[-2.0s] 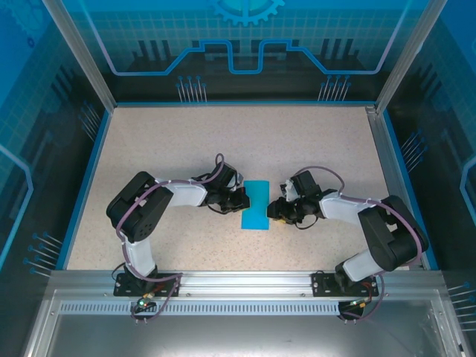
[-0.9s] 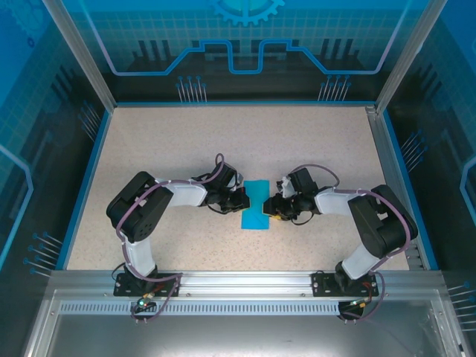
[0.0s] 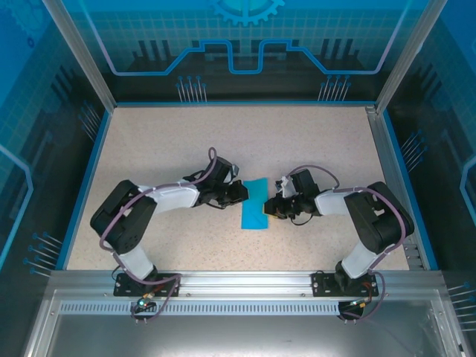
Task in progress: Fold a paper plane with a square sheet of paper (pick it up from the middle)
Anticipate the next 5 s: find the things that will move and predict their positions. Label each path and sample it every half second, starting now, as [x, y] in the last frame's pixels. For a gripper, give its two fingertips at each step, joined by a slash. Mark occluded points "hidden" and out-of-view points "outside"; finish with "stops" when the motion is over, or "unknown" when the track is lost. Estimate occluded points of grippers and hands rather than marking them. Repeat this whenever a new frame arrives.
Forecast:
blue sheet of paper: [254, 204] [266, 188] [293, 187] [266, 198] [252, 201] [250, 203] [251, 204] [252, 208] stops
robot's left gripper: [246, 198]/[247, 197] [234, 187]/[237, 186] [208, 186]/[214, 183] [185, 192]/[193, 188] [184, 195]/[192, 191] [226, 193]/[233, 190] [237, 194]/[244, 191] [242, 197]/[249, 193] [245, 197]/[250, 195] stops
robot's right gripper: [262, 211]/[264, 212] [269, 201]/[269, 201] [301, 192]/[301, 192] [261, 205]/[261, 205] [239, 209]/[248, 207] [254, 195]/[256, 195] [256, 204]/[258, 205] [257, 211]/[261, 213] [264, 214]/[271, 217] [263, 221]/[270, 224] [262, 224]/[268, 227]

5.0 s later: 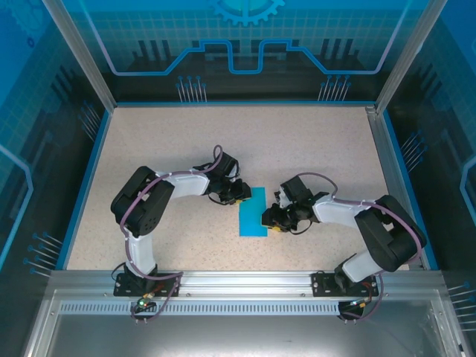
robot's left gripper: [244, 200]/[249, 198] [244, 200]/[249, 198] [244, 200]/[249, 198] [244, 200]/[249, 198] [238, 199]/[248, 199] [248, 225]/[261, 236] [253, 221]/[264, 231] [258, 224]/[258, 224] [249, 220]/[249, 220] [247, 218]/[248, 219] [242, 217]/[243, 218]
robot's right gripper: [262, 224]/[268, 227] [259, 222]/[266, 225] [254, 211]/[262, 214] [256, 208]/[261, 210] [260, 210]/[261, 211] [260, 209]/[260, 210] [260, 210]/[261, 210] [260, 209]/[262, 210] [264, 198]/[267, 200] [255, 195]/[257, 195] [254, 197]/[256, 198]

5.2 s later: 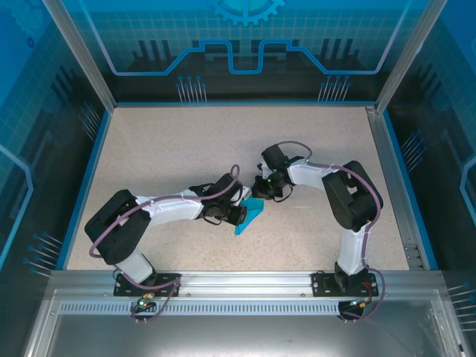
robot's right gripper: [254, 197]/[256, 198] [254, 197]/[256, 198] [254, 197]/[256, 198] [255, 197]/[257, 198] [255, 198]/[257, 198] [260, 198]/[261, 199] [252, 212]/[252, 212] [251, 215]/[252, 215] [253, 213]/[254, 214] [258, 212]/[259, 213] [260, 206]/[261, 206]

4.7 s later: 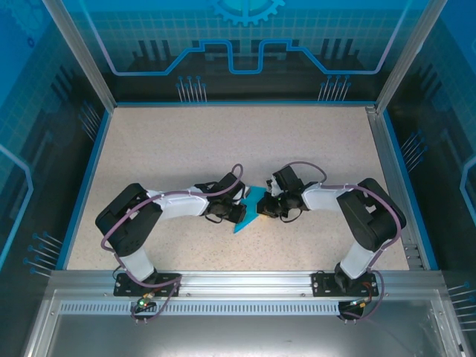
robot's left gripper: [239, 216]/[241, 216] [239, 216]/[241, 216] [239, 215]/[241, 216] [239, 215]/[241, 216] [240, 205]/[246, 206] [249, 218]/[253, 218] [247, 224]/[250, 224] [245, 226]/[248, 226] [244, 227]/[247, 226] [241, 230]/[244, 229] [235, 235]/[239, 234]

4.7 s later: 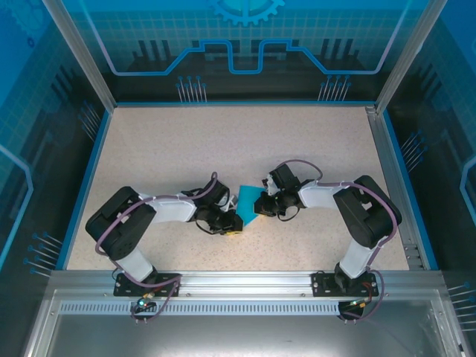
robot's left gripper: [238, 232]/[242, 231] [231, 234]/[235, 233] [242, 218]/[246, 217] [240, 225]/[243, 224] [240, 225]/[243, 224] [241, 225]/[243, 224] [241, 224]/[243, 224] [241, 224]/[243, 224] [241, 224]/[243, 223] [244, 218]/[248, 217] [245, 224]/[249, 223]
robot's right gripper: [256, 212]/[257, 212] [256, 212]/[256, 212] [255, 212]/[256, 212] [256, 210]/[257, 210] [248, 219]/[248, 219] [252, 216]/[252, 217] [261, 208]/[261, 208] [261, 202]/[262, 203] [254, 212]/[254, 212] stops

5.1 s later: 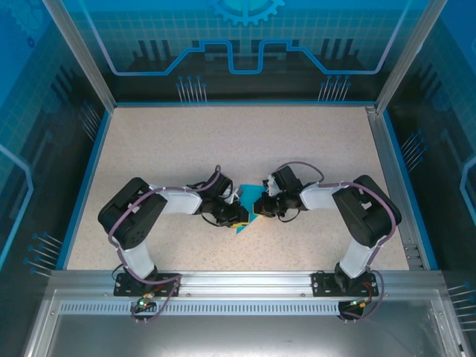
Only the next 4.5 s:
robot's left gripper: [245, 225]/[248, 224] [236, 233]/[241, 231] [247, 225]/[250, 224] [243, 229]/[246, 228] [236, 232]/[240, 231] [246, 219]/[250, 219] [246, 223]/[249, 223] stops
robot's right gripper: [254, 212]/[255, 212] [254, 212]/[255, 212] [255, 212]/[255, 212] [255, 212]/[255, 212] [255, 212]/[255, 212] [255, 212]/[255, 212] [255, 212]/[255, 212] [254, 211]/[255, 212] [267, 200]/[268, 201] [267, 200]/[273, 203]

